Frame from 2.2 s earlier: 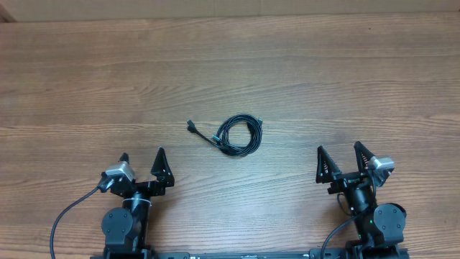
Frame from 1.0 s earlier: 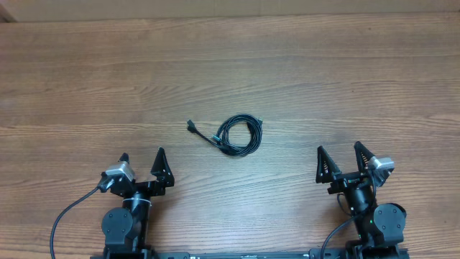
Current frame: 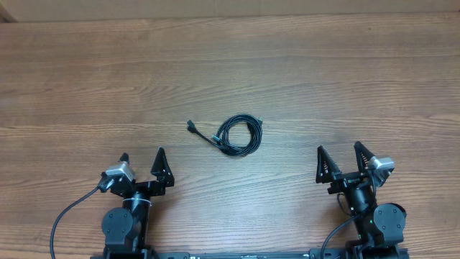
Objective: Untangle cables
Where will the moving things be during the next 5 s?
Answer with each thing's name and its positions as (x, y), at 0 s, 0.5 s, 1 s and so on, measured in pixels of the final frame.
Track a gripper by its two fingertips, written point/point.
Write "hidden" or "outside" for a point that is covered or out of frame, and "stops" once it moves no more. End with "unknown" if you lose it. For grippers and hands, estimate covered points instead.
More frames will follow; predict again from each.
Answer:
robot's left gripper: (128, 155)/(160, 149) (133, 153)/(165, 149) (133, 153)/(170, 156) (126, 129)/(167, 132) (154, 104)/(194, 111) (200, 111)/(236, 128) (226, 124)/(245, 127) (246, 135)/(258, 136) (246, 133)/(255, 133) (247, 138)/(254, 138) (253, 137)/(253, 137)
robot's right gripper: (322, 148)/(354, 143) (313, 153)/(345, 144) (304, 164)/(332, 149) (313, 176)/(345, 156) (318, 153)/(352, 139) (318, 119)/(356, 121) (336, 94)/(373, 108) (348, 91)/(384, 108) stops

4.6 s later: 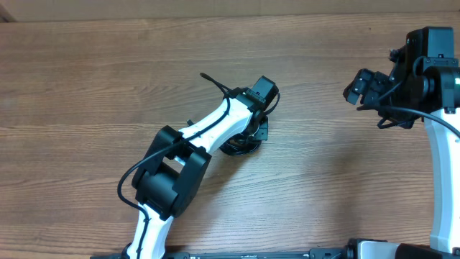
black cable with silver plugs: (239, 135) (240, 134) (253, 102) (244, 100) (242, 101) (242, 101) (243, 103) (224, 117) (224, 118) (225, 113) (211, 109)
black cable with black plugs: (235, 135) (236, 134) (249, 104) (242, 103) (241, 104) (241, 104) (241, 106) (223, 123) (222, 123) (223, 117) (209, 112)
robot's left gripper: (247, 138)/(254, 138) (253, 138)/(253, 138) (257, 102)/(257, 102) (238, 99)/(238, 99) (248, 103)/(248, 103) (248, 103)/(248, 103) (248, 102)/(248, 102) (228, 95)/(228, 95) (234, 68)/(234, 69) (209, 24)/(209, 24) (202, 24)/(202, 24)
robot's right gripper: (346, 94)/(382, 110) (346, 93)/(382, 111) (332, 80)/(362, 97) (287, 86)/(311, 91) (253, 89)/(275, 92) (251, 92)/(269, 95) (250, 90)/(259, 92) (278, 85)/(281, 86) (269, 86)/(286, 91) (262, 87)/(281, 92) (261, 95)/(280, 101)

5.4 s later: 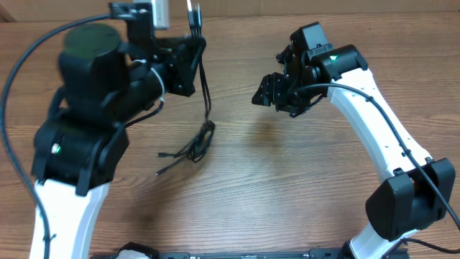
black cable with silver plugs: (200, 122) (227, 141) (243, 152) (246, 150) (245, 150) (245, 150) (243, 150) (248, 155) (252, 137) (254, 102) (250, 98)
black cable with black plugs: (196, 127) (222, 146) (238, 162) (241, 163) (240, 163) (240, 163) (238, 163) (240, 169) (243, 147) (245, 103) (242, 99)
robot's left gripper: (202, 43)/(202, 43) (244, 78)/(245, 78) (255, 108)/(285, 126) (212, 136)/(238, 143) (200, 166)/(218, 167) (196, 168)/(207, 166) (195, 167)/(207, 165) (206, 164)/(206, 164) (228, 109)/(228, 109) (236, 71)/(236, 71) (233, 68)/(233, 68)
robot's right gripper: (256, 101)/(276, 106) (321, 93)/(341, 105) (356, 90)/(375, 106) (348, 90)/(369, 105) (346, 90)/(368, 105) (343, 90)/(365, 105) (335, 90)/(359, 105) (335, 89)/(359, 104) (301, 95)/(326, 106) (270, 89)/(290, 95) (249, 91)/(267, 95)

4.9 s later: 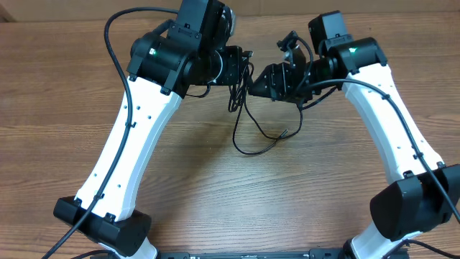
black cable with silver plugs: (253, 101) (236, 89) (239, 89) (238, 93) (269, 89) (267, 88) (266, 89) (265, 94) (257, 101) (244, 100) (240, 108)
black cable with black plugs: (245, 102) (231, 89) (234, 89) (233, 89) (269, 90) (267, 90) (266, 91) (264, 94) (256, 101) (242, 102) (237, 111)
robot's left gripper: (236, 70)/(236, 70) (219, 62)/(219, 61) (225, 62)/(225, 62) (227, 61)/(227, 61) (209, 77)/(218, 76) (223, 81)/(233, 81) (244, 81)/(252, 81) (256, 99)/(259, 98) (234, 101)/(235, 101) (206, 104)/(206, 104) (207, 97)/(213, 96)
robot's right gripper: (251, 92)/(270, 96) (241, 85)/(255, 84) (225, 92)/(234, 85) (229, 84)/(229, 84) (274, 78)/(274, 78) (267, 78)/(267, 78) (267, 81)/(267, 81) (265, 84)/(265, 84) (279, 90)/(279, 90) (345, 79)/(345, 79) (317, 77)/(337, 84)

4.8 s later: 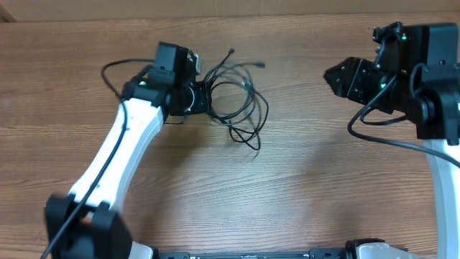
black cable with silver plugs: (236, 99) (246, 121) (248, 126) (250, 124) (249, 124) (241, 114) (254, 90) (252, 86) (263, 69) (224, 75) (227, 80)
black cable with black plugs: (234, 102) (241, 124) (242, 128) (243, 126) (242, 127) (235, 116) (247, 88) (247, 85) (265, 69) (252, 81) (270, 94)
robot's left gripper: (206, 101)/(210, 100) (217, 114)/(222, 113) (214, 109)/(220, 107) (215, 122)/(218, 121) (216, 122)/(216, 122) (226, 95)/(226, 95) (239, 74)/(239, 74) (247, 66)/(247, 66) (238, 49)/(238, 49) (156, 29)/(156, 29) (134, 31)/(134, 31)
robot's right gripper: (326, 76)/(344, 83) (313, 79)/(334, 86) (310, 83)/(332, 91) (310, 84)/(332, 91) (310, 84)/(332, 92) (303, 86)/(326, 90) (291, 93)/(310, 95) (256, 94)/(275, 92) (257, 90)/(274, 96) (269, 93)/(289, 99) (302, 101)/(324, 107)

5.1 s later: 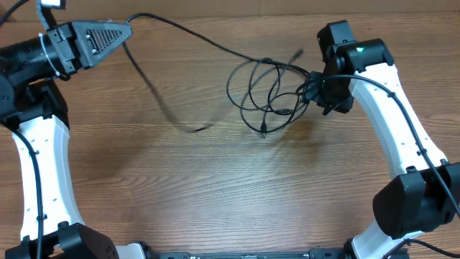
black cable with silver plugs: (227, 81) (178, 95) (183, 101) (186, 101) (189, 106) (189, 112) (189, 117) (191, 120) (197, 121) (202, 123) (206, 127)
black cable with black plugs: (273, 96) (219, 115) (216, 117) (215, 117) (215, 117) (215, 117) (215, 117) (222, 117) (241, 118) (258, 119) (275, 119)
robot's left gripper: (129, 30)/(129, 30) (114, 29)/(114, 29) (142, 32)/(142, 32) (159, 14)/(159, 14) (176, 56)/(176, 56) (161, 64)/(161, 64) (159, 80)/(160, 80) (161, 89)/(161, 89) (139, 101)/(139, 101) (114, 94)/(115, 94) (106, 85)/(115, 82)
robot's right gripper: (307, 100)/(329, 106) (303, 98)/(326, 101) (261, 89)/(281, 92) (215, 88)/(235, 94) (204, 96)/(224, 105) (199, 89)/(218, 98) (193, 87)/(210, 95) (195, 103)/(200, 105) (249, 94)/(249, 94) (335, 62)/(335, 62) (374, 47)/(374, 47)

